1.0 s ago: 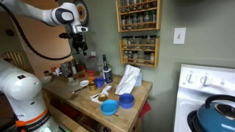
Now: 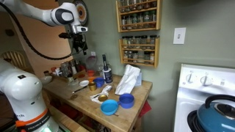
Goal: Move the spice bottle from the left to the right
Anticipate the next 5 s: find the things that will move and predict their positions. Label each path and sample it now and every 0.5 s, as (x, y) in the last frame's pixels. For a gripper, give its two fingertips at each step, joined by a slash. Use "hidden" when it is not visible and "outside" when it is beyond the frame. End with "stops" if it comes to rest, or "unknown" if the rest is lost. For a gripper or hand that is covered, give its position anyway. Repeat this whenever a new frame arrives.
gripper: (85, 55)/(79, 54) (78, 58)/(70, 57) (78, 59)/(70, 57) (79, 66)/(70, 65) (73, 69)/(64, 68) (70, 69)/(62, 67) (73, 71)/(65, 72) (73, 74)/(66, 74) (74, 75)/(68, 76) (74, 76)/(70, 76) (74, 73)/(70, 73)

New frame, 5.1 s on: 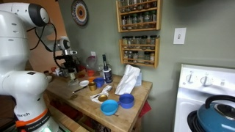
spice bottle with pale contents: (72, 76) (74, 73) (75, 74) (77, 73) (83, 71) (90, 71) (99, 73) (103, 78) (108, 77) (114, 78) (116, 80)
gripper: (74, 72)/(70, 72) (75, 69)/(71, 69) (77, 71)/(74, 71) (76, 71)/(73, 70) (85, 66)/(83, 66) (88, 66)/(86, 66) (100, 70)/(98, 69) (104, 76)/(103, 73) (108, 74)/(107, 71) (114, 76)/(114, 73) (116, 78)/(116, 75)

